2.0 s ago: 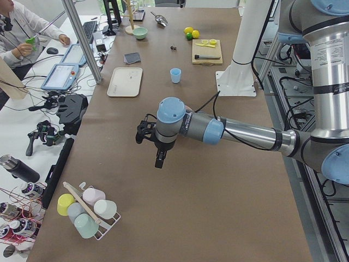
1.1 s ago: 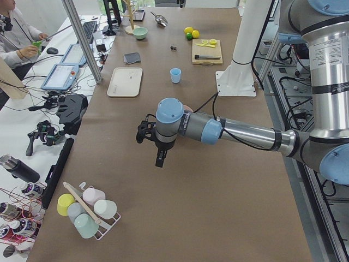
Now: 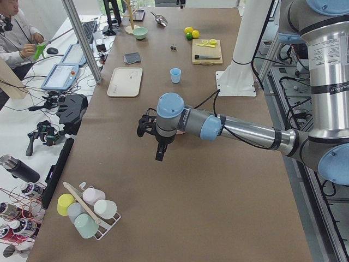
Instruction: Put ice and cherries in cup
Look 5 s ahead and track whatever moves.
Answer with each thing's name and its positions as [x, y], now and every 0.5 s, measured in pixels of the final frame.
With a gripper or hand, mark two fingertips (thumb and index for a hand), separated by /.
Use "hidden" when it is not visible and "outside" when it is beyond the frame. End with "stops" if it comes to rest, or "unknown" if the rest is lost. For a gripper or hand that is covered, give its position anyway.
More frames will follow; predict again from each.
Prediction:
clear ice cube: hidden hidden [181, 121] [181, 121] [181, 121] [181, 121] [181, 121] [182, 122] [182, 117] [180, 102] [177, 84]
hand on the right: [37, 39]/[41, 43] [33, 27]/[35, 28] [29, 16]/[29, 13] [44, 16]/[45, 11] [66, 20]/[68, 15] [51, 32]/[54, 31] [37, 45]/[41, 46] [38, 44]/[42, 46] [38, 43]/[41, 46] [36, 44]/[39, 46] [40, 43]/[43, 46]
robot's left gripper: [160, 158]/[165, 140] [162, 139]/[164, 124] [171, 119]/[170, 106] [176, 116]/[175, 106] [177, 118]/[177, 110] [178, 121]/[178, 113] [179, 122]/[178, 115] [181, 122]/[180, 116] [182, 121]/[181, 118] [182, 107]/[181, 104] [176, 80]/[175, 77]

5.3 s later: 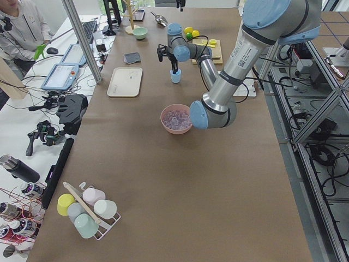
hand on the right: [44, 43]/[46, 45] [43, 43]/[46, 45] [43, 44]/[45, 46] [40, 36]/[39, 38] [39, 35]/[37, 37] [41, 39]/[41, 42] [42, 41]/[43, 45] stops
robot's left gripper: [175, 74]/[174, 71] [175, 69]/[174, 66] [174, 71]/[172, 62] [173, 87]/[173, 77] [180, 113]/[181, 101] [183, 119]/[183, 108] [182, 119]/[182, 110] [182, 118]/[182, 111] [182, 119]/[182, 112] stops

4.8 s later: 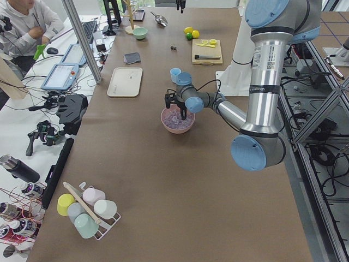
clear ice cube: [184, 120] [185, 117] [182, 104] [178, 88] [174, 71] [174, 71] hidden hidden hidden hidden hidden
hand on the left: [40, 28]/[43, 32] [29, 11]/[34, 7] [32, 10]/[37, 6] [37, 11]/[41, 9] [34, 12]/[39, 9] [35, 12]/[40, 10] [36, 13]/[41, 10] [32, 12]/[37, 9] [27, 11]/[33, 8] stops
robot's left gripper: [184, 119]/[183, 113] [185, 117]/[184, 114] [186, 111]/[186, 107] [178, 85]/[177, 82] [175, 71]/[174, 67] [174, 68]/[173, 65] [173, 71]/[172, 64] [172, 81]/[172, 72] [175, 96]/[177, 87] [179, 112]/[181, 104] [183, 115]/[184, 107]
robot's right gripper: [183, 12]/[179, 9] [183, 12]/[179, 9] [183, 12]/[179, 9] [183, 12]/[179, 9] [183, 13]/[179, 10] [183, 13]/[179, 10] [181, 14]/[177, 11] [179, 17]/[176, 15] [180, 20]/[177, 17] stops

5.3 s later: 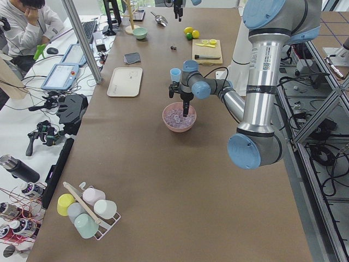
clear ice cube: [190, 121] [190, 121] [190, 121] [190, 121] [191, 121] [192, 121] [192, 121] [192, 119] [190, 110] [182, 86] [176, 75]
hand on the left: [27, 11]/[33, 9] [27, 11]/[33, 9] [28, 12]/[34, 10] [30, 13]/[35, 11] [36, 15]/[40, 11] [36, 15]/[40, 11] [36, 15]/[40, 12] [34, 15]/[38, 12] [33, 16]/[35, 13] [34, 13]/[38, 9] [35, 12]/[39, 9]
robot's left gripper: [185, 116]/[186, 108] [188, 118]/[188, 110] [188, 120]/[188, 112] [190, 121]/[189, 113] [192, 121]/[191, 113] [192, 122]/[192, 114] [192, 122]/[192, 116] [192, 119]/[191, 114] [191, 112]/[191, 107] [182, 87]/[181, 81] [176, 70]/[175, 65]

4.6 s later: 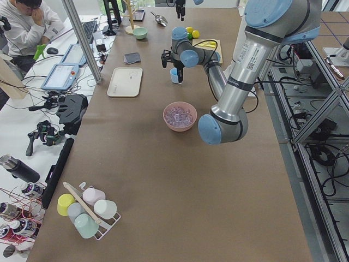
clear ice cube: [181, 83] [176, 74] hidden hidden hidden hidden hidden hidden hidden hidden hidden
hand on the left: [34, 12]/[38, 9] [35, 12]/[39, 9] [31, 12]/[35, 9] [23, 11]/[27, 8] [21, 10]/[25, 6] [48, 25]/[51, 30] [50, 31]/[53, 35] stops
robot's left gripper: [181, 84]/[181, 78] [176, 70]/[175, 65] [174, 70]/[173, 65] [172, 70]/[171, 60] [170, 77]/[169, 65] [168, 78]/[167, 66] [168, 78]/[167, 66] [168, 78]/[167, 66] [168, 78]/[167, 67] [165, 81]/[165, 69] [159, 100]/[162, 88]
robot's right gripper: [183, 20]/[180, 17] [183, 20]/[180, 17] [183, 20]/[180, 17] [182, 22]/[178, 19] [178, 33]/[176, 30] [175, 38]/[176, 34] [174, 44]/[176, 40] [176, 46]/[176, 43] [176, 45]/[176, 45] [175, 44]/[175, 44] [178, 53]/[178, 53]

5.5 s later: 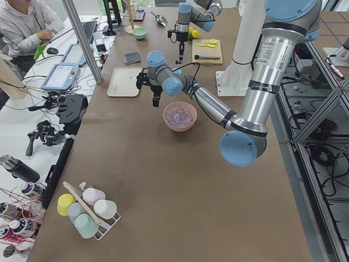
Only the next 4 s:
dark cherries: [179, 62] [180, 66] [178, 68] [176, 69] hidden hidden hidden hidden hidden
robot's left gripper: [158, 107]/[160, 94] [158, 107]/[161, 95] [158, 107]/[161, 94] [159, 108]/[161, 95] [158, 107]/[161, 95] [150, 119]/[155, 106] [140, 153]/[150, 138] [156, 181]/[164, 162] [157, 183]/[164, 164]
robot's right gripper: [182, 61]/[182, 60] [184, 65]/[184, 65] [181, 66]/[181, 66] [179, 67]/[179, 67] [177, 66]/[177, 62] [169, 46]/[169, 41] [166, 21]/[164, 16] [170, 3]/outside outside

